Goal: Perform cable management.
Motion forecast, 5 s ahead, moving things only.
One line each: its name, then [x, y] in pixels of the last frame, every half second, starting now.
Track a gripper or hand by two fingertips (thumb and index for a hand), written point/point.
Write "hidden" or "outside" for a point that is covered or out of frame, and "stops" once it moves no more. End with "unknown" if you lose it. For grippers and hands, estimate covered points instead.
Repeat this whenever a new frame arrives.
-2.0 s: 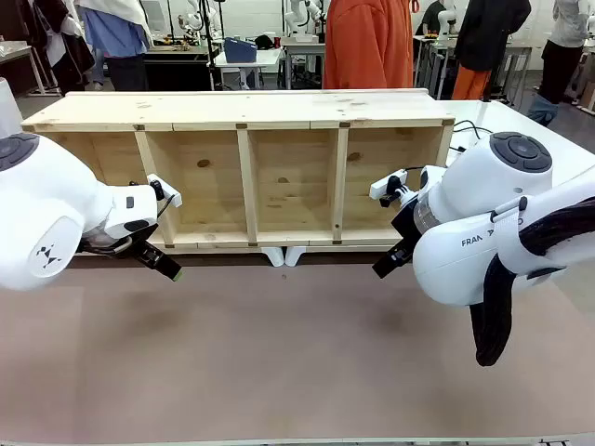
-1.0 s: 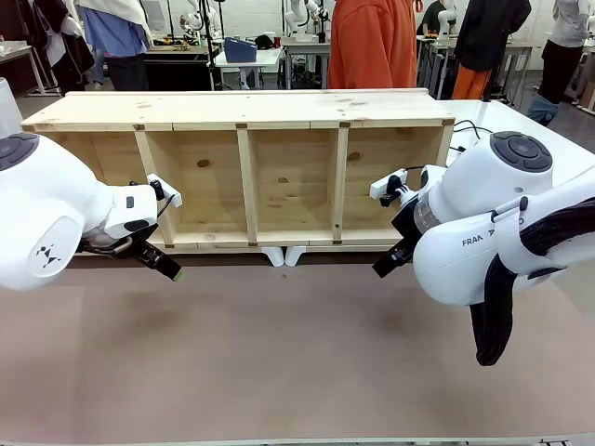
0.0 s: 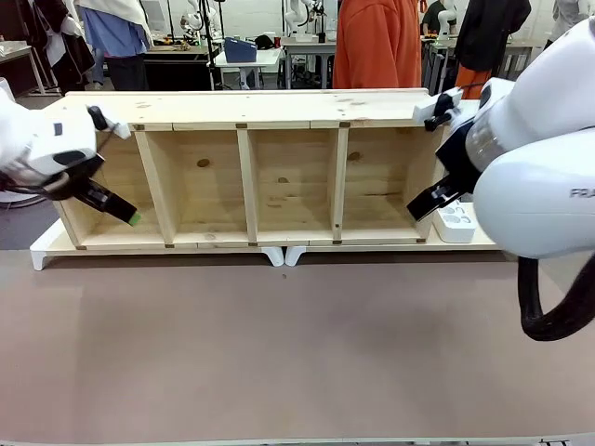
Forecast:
hand on the left: outside outside outside [463, 145]/[459, 155] [466, 141]/[464, 151] [475, 127]/[478, 137] outside outside outside outside outside
robot's left gripper: [135, 219]/[99, 199] [89, 188]/[47, 166] [56, 178]/[11, 157] [51, 179]/[6, 159] stops
robot's right gripper: [455, 193]/[415, 215] [497, 157]/[447, 178] [520, 148]/[464, 168] stops

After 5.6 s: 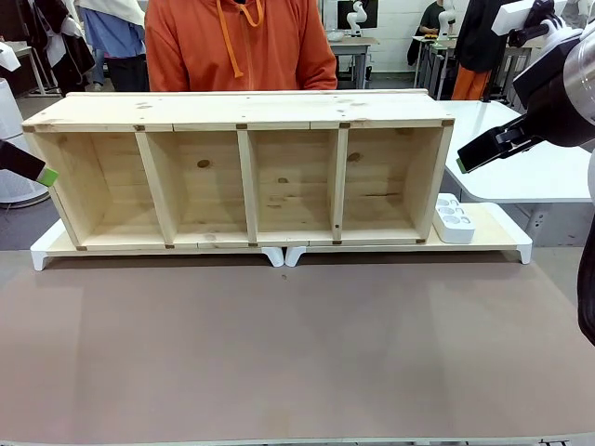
black power cable with plug: hidden hidden [221, 264] [222, 273] [223, 282] [217, 290] [213, 294] stops

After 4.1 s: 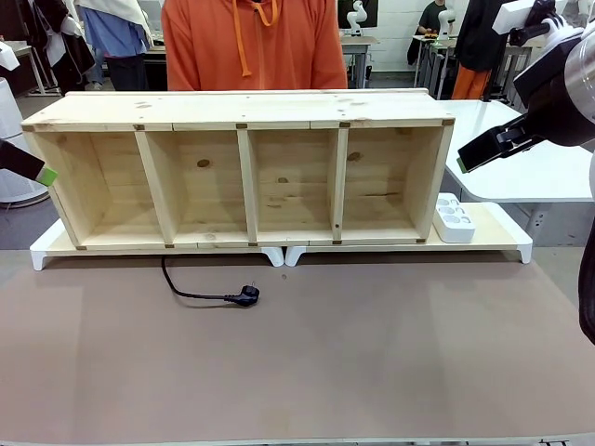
robot's right gripper: [520, 144]/[464, 164] [520, 144]/[464, 164] [514, 145]/[458, 166] [422, 139]/[374, 168] [318, 159]/[280, 193] [273, 201]/[246, 237] [255, 222]/[232, 257] [241, 248]/[222, 284] [234, 249]/[215, 285] [236, 249]/[217, 286] [240, 264]/[224, 297]

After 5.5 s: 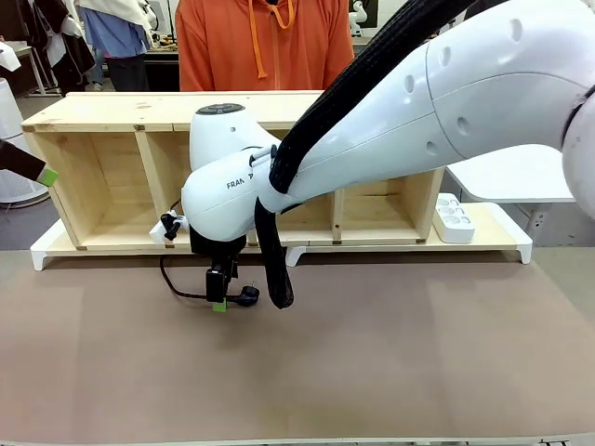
black power cable with plug: [212, 294] [212, 294] [212, 294] [212, 294] [212, 293] [212, 292] [212, 292] [212, 292] [216, 292] [227, 291] [237, 291]
robot's right gripper: [231, 277]/[219, 308] [233, 294]/[223, 324] [233, 290]/[225, 319] [238, 294]/[232, 318] [233, 301]/[231, 310] [230, 301]/[229, 306] [230, 301]/[229, 306] [230, 301]/[229, 306] [230, 301]/[229, 306] [230, 300]/[229, 305] [234, 298]/[233, 303]

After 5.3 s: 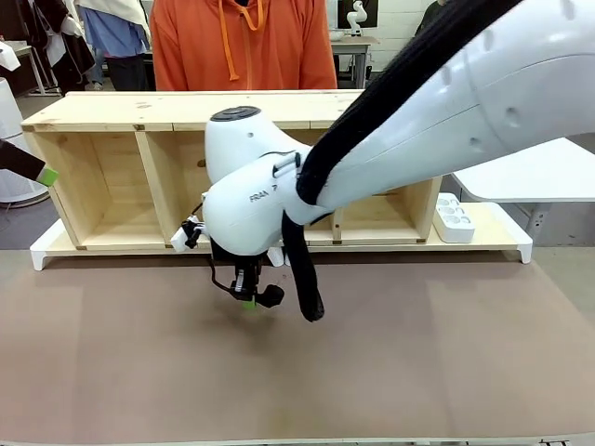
black power cable with plug: [244, 291] [279, 296] [312, 303] [326, 310] [328, 310] [348, 305] [392, 286] [437, 259] [461, 248] [459, 237] [448, 214]
robot's right gripper: [250, 301]/[248, 306] [288, 308]/[286, 314] [330, 317]/[327, 324] [350, 327]/[346, 334] [351, 327]/[347, 333] [364, 325]/[360, 332] [409, 306]/[405, 312] [502, 272]/[497, 277] [589, 257]/[582, 260] [580, 245]/[573, 247] [544, 209]/[537, 212]

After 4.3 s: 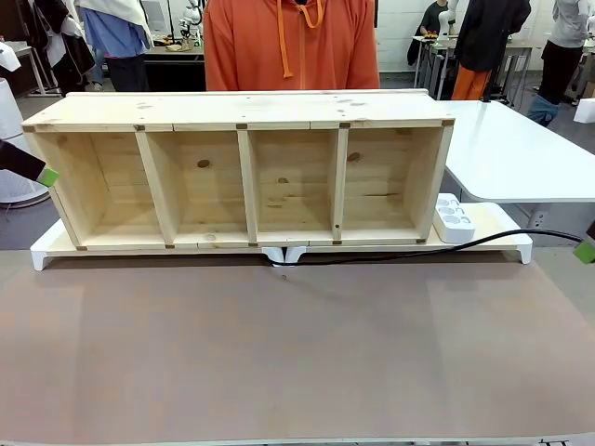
black power cable with plug: [463, 246] [453, 222] [440, 203] [427, 201] [423, 204] [421, 205] [417, 193] [413, 186] [410, 187] [403, 192] [402, 194]
robot's right gripper: [592, 255]/[585, 258] [557, 221]/[550, 224] [527, 198]/[521, 200] [506, 194]/[500, 196] [498, 201]/[491, 203] [498, 201]/[491, 203] [492, 184]/[486, 187] [488, 163]/[482, 165] [486, 149]/[480, 151] [470, 148]/[465, 150] [468, 151]/[463, 153]

